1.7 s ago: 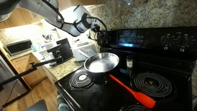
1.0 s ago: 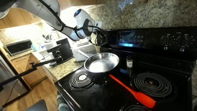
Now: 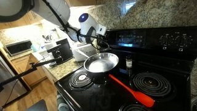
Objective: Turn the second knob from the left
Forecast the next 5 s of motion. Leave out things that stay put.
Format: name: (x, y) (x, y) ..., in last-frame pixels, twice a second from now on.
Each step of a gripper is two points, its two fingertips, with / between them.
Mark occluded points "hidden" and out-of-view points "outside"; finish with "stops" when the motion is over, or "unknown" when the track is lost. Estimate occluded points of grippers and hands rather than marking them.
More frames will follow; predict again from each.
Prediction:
gripper: (105, 39)/(104, 37) (105, 39)/(104, 37) (105, 39)/(104, 37) (105, 39)/(104, 37) (105, 39)/(104, 37) (105, 39)/(104, 37) (105, 39)/(104, 37) (105, 39)/(104, 37) (105, 39)/(104, 37) (105, 39)/(104, 37) (101, 48)/(101, 42)

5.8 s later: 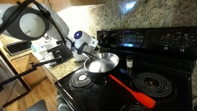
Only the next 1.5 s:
gripper: (99, 49)/(97, 42) (92, 39)/(88, 33) (103, 34)/(98, 31) (107, 30)/(104, 28)

